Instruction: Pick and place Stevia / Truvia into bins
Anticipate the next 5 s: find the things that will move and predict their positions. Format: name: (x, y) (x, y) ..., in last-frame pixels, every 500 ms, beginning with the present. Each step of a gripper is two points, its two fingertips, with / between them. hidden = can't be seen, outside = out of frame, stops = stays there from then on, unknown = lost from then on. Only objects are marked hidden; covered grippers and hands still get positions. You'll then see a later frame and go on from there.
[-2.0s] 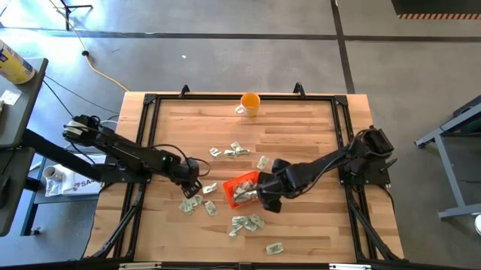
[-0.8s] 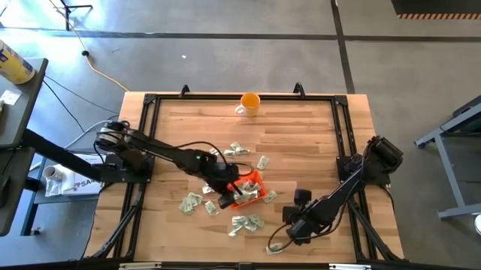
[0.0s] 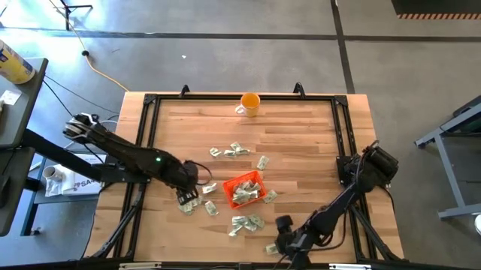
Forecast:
green sweetener packet 1: (274, 248) (271, 249) hidden (261, 211) (259, 213) stops
white sweetener packet: (210, 188) (210, 188) (210, 188) (210, 188) (210, 188) (210, 188) (210, 188) (210, 188) (210, 188) (212, 188) (219, 179)
robot's left gripper: (185, 181)/(190, 191) (175, 176)/(179, 184) (174, 175)/(179, 184) (175, 175)/(179, 183) (176, 175)/(181, 184) (176, 175)/(181, 183) (176, 174)/(181, 183) (182, 176)/(186, 185) (187, 184)/(192, 192) (205, 188)/(208, 197) (211, 180)/(214, 186)
robot's right gripper: (283, 258)/(277, 240) (278, 255)/(274, 240) (273, 234)/(273, 234) (280, 207)/(280, 205) (268, 216)/(268, 204) (271, 210)/(272, 203) (278, 207)/(278, 207) (252, 187)/(253, 186) (258, 193)/(263, 179) (269, 199)/(274, 182) (267, 185)/(275, 168)

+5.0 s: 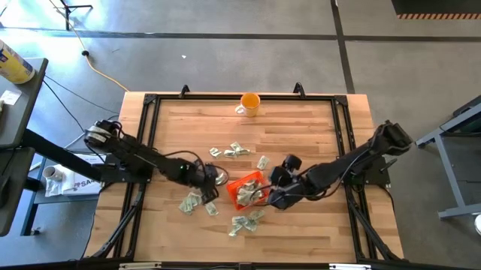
white sweetener packet: (219, 179) hidden hidden hidden hidden hidden hidden hidden (236, 189) stops
robot's left gripper: (211, 180)/(214, 186) (217, 178)/(218, 178) (241, 180)/(241, 180) (226, 167)/(232, 175) (228, 177)/(231, 185) (227, 177)/(227, 177) (242, 187)/(242, 187) (231, 188)/(234, 195) (224, 180)/(227, 187) (204, 161)/(207, 167) (191, 175)/(195, 180)
robot's right gripper: (267, 185)/(275, 168) (282, 173)/(292, 159) (288, 173)/(297, 159) (291, 176)/(299, 161) (290, 176)/(300, 162) (290, 176)/(300, 162) (292, 176)/(301, 162) (282, 191)/(288, 176) (266, 189)/(270, 174) (278, 203)/(275, 187) (273, 204)/(272, 192)

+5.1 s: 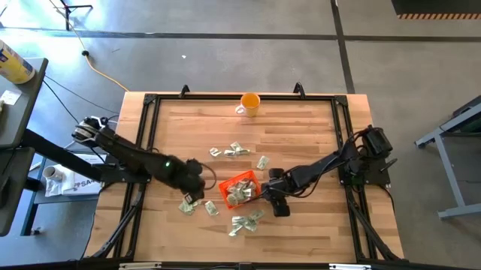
robot's left gripper: (189, 179)/(192, 184) (186, 201)/(190, 205) (181, 201)/(186, 204) (181, 199)/(186, 202) (186, 197)/(186, 197) (194, 195)/(194, 195) (237, 179)/(237, 179) (211, 188)/(218, 196) (186, 194)/(193, 201) (176, 204)/(183, 209) (179, 202)/(184, 207)
robot's right gripper: (273, 200)/(273, 193) (271, 190)/(271, 190) (252, 190)/(253, 182) (250, 189)/(253, 177) (250, 186)/(253, 174) (253, 186)/(255, 174) (264, 189)/(267, 175) (270, 185)/(272, 172) (264, 173)/(262, 160) (264, 170)/(263, 162) (268, 166)/(268, 165)

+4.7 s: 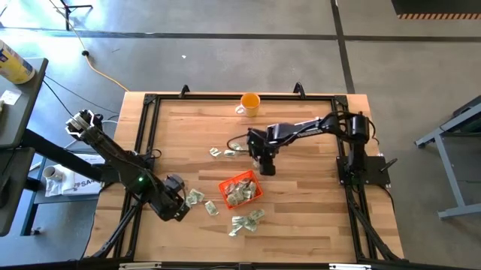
green sweetener packet 4: (259, 163) hidden hidden hidden hidden hidden hidden hidden hidden (249, 191) (249, 191)
robot's left gripper: (177, 204)/(183, 209) (180, 200)/(185, 205) (180, 199)/(185, 203) (182, 201)/(187, 205) (181, 202)/(186, 206) (182, 199)/(186, 204) (177, 197)/(183, 203) (178, 202)/(187, 209) (187, 200)/(190, 202) (196, 197)/(196, 197) (232, 186)/(234, 188)
robot's right gripper: (264, 165)/(264, 161) (261, 169)/(261, 169) (267, 171)/(268, 166) (269, 174)/(273, 161) (273, 172)/(274, 169) (254, 176)/(254, 175) (242, 194)/(244, 185) (250, 186)/(254, 176) (250, 186)/(255, 176) (261, 183)/(264, 171) (272, 180)/(274, 167)

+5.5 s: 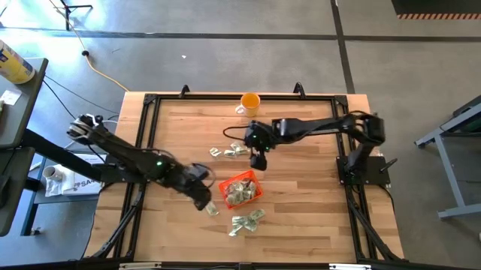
green sweetener packet 5: (243, 151) (243, 151) (243, 150) (247, 168) (252, 185) stops
green sweetener packet 7: hidden (198, 194) (198, 194) (198, 193) (198, 193) (203, 197) hidden hidden (234, 192) stops
robot's left gripper: (206, 190)/(212, 197) (189, 195)/(196, 202) (186, 192)/(193, 199) (183, 193)/(190, 200) (190, 193)/(195, 199) (203, 186)/(203, 186) (203, 188)/(203, 197) (204, 191)/(203, 197) (217, 183)/(217, 183) (203, 174)/(203, 180) (204, 177)/(206, 190)
robot's right gripper: (249, 160)/(251, 148) (246, 154)/(248, 144) (248, 154)/(249, 153) (248, 189)/(249, 184) (258, 184)/(263, 171) (282, 173)/(289, 160) (287, 173)/(294, 159) stops

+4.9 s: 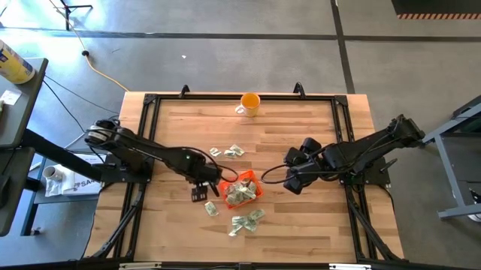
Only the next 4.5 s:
robot's left gripper: (202, 175)/(204, 189) (200, 183)/(200, 187) (213, 180)/(213, 181) (231, 189)/(232, 198) (208, 169)/(206, 182) (215, 174)/(211, 185) (211, 180)/(209, 184) (223, 184)/(223, 185) (232, 184)/(230, 195) (202, 188)/(203, 201)
robot's right gripper: (286, 171)/(293, 157) (286, 171)/(293, 157) (286, 170)/(294, 156) (287, 170)/(294, 156) (288, 169)/(295, 155) (289, 170)/(295, 156) (281, 207)/(279, 191) (275, 219)/(273, 204) (262, 225)/(259, 209) (260, 218)/(259, 211)

